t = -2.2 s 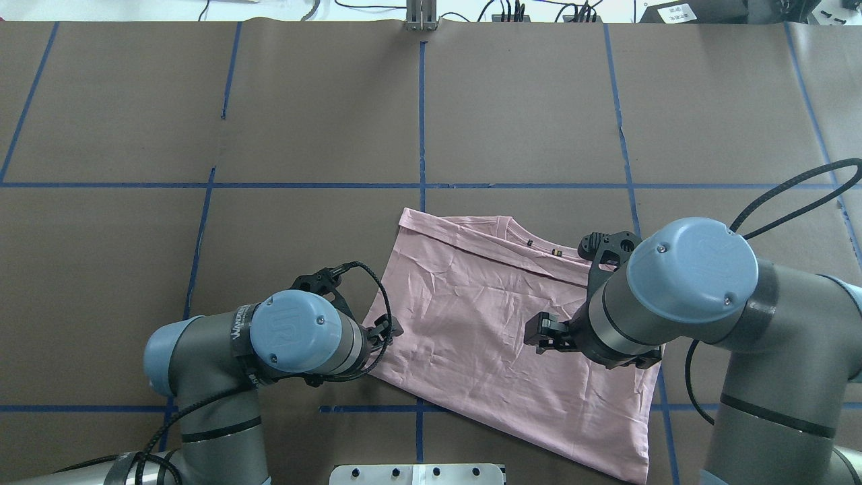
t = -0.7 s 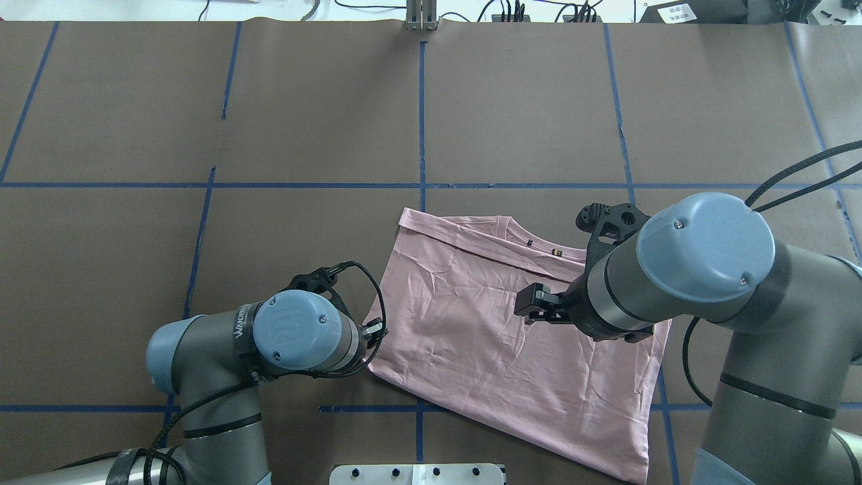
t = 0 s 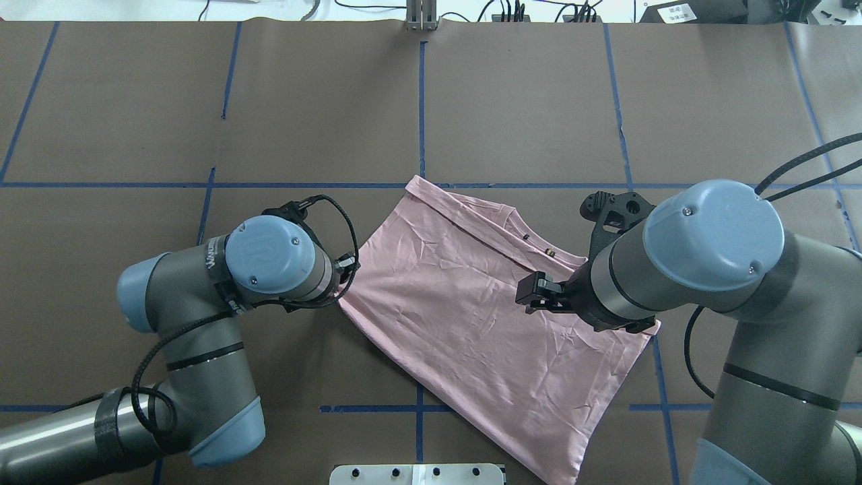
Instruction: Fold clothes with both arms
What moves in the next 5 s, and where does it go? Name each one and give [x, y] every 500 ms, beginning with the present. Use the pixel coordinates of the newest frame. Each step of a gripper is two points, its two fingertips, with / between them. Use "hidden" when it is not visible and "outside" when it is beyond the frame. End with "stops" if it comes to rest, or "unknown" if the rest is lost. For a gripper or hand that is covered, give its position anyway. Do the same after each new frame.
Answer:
pink shirt: [498, 323] [464, 294] [441, 260] [428, 229] stops
robot's left gripper: [332, 287]/[333, 286] [326, 207]/[327, 206] [341, 137]/[342, 136] [366, 100]/[367, 100] [366, 98]/[378, 94] [336, 110]/[374, 95] [292, 181]/[333, 155] [292, 294]/[332, 259] [308, 355]/[346, 318] [312, 365]/[349, 330] [317, 357]/[344, 332]
robot's right gripper: [530, 308]/[592, 323] [523, 302]/[585, 317] [525, 297]/[587, 313] [525, 294]/[586, 310] [523, 286]/[583, 302] [508, 274]/[568, 289] [503, 273]/[563, 286] [506, 266]/[567, 281] stops

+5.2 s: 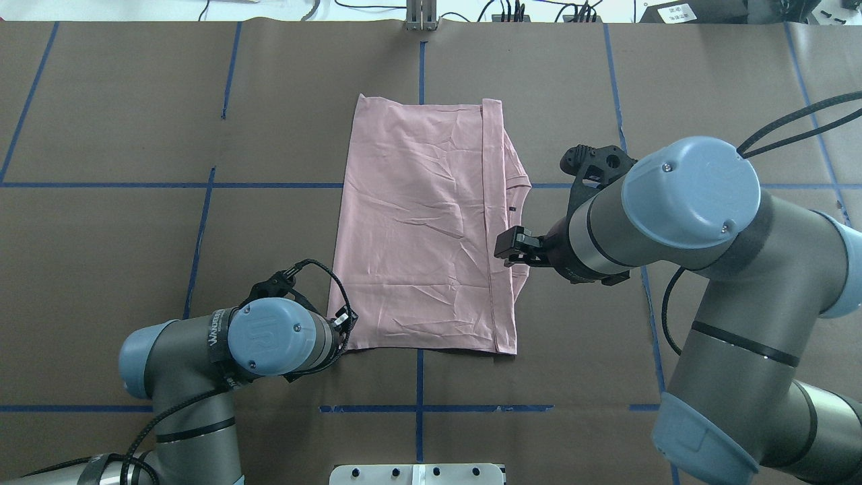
robot's left gripper: [322, 352]/[341, 334] [333, 342]/[334, 341] [331, 336]/[332, 336] stops
robot's right gripper: [509, 261]/[569, 276] [509, 261]/[570, 276] [504, 266]/[562, 289] [483, 290]/[533, 322] [454, 282]/[493, 318] [458, 296]/[496, 331] [463, 307]/[501, 341] [469, 312]/[507, 345] [471, 317]/[502, 344] [475, 323]/[491, 337] [479, 326]/[481, 328]

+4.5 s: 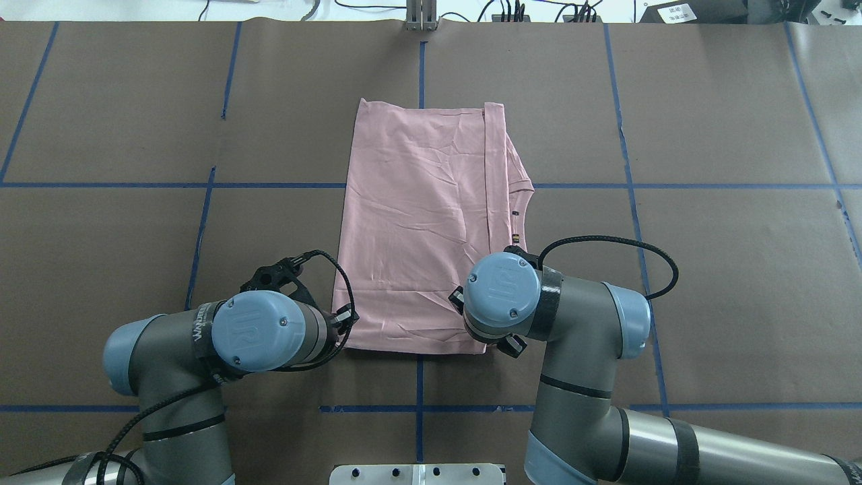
pink shirt: [428, 229] [431, 231] [428, 234] [427, 257] [426, 257] [425, 257] [424, 257] [425, 242] [430, 225] stops
robot's left gripper: [332, 335]/[333, 335] [333, 334]/[334, 334] [339, 334]/[340, 333] [332, 365]/[333, 365] [314, 411]/[315, 411] [320, 349]/[321, 348] [327, 285]/[328, 285] [328, 225]/[329, 225] [320, 172]/[339, 155] [307, 169]/[345, 139] [249, 123]/[292, 97]
robot's right gripper: [476, 324]/[491, 337] [478, 326]/[481, 328] [472, 322]/[475, 324] [481, 344]/[484, 346] [472, 384]/[475, 386] [468, 334]/[470, 336] [474, 298]/[476, 300] [472, 238]/[474, 241] [460, 140]/[473, 157] [480, 81]/[507, 121] [550, 48]/[587, 79]

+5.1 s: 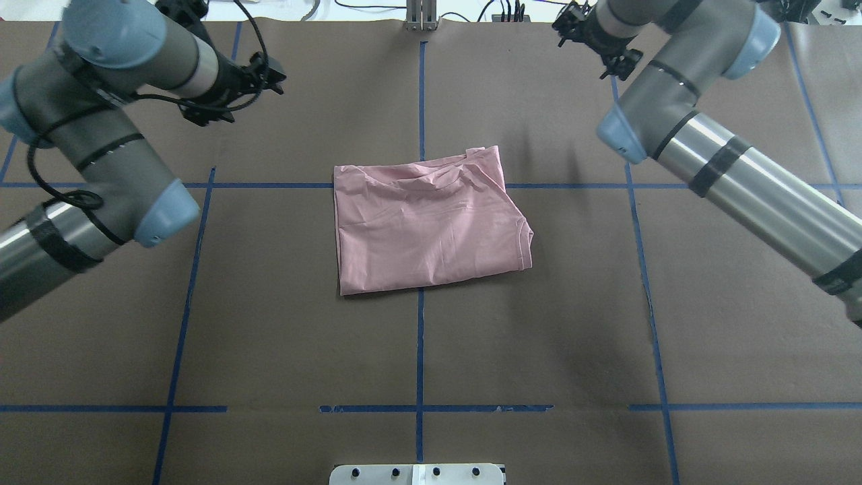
robot's left gripper: [230, 114]/[275, 89] [38, 61]/[97, 56] outside outside outside outside outside outside outside outside outside
robot's right gripper: [568, 44]/[606, 72] [755, 39]/[810, 43] outside outside outside outside outside outside stops

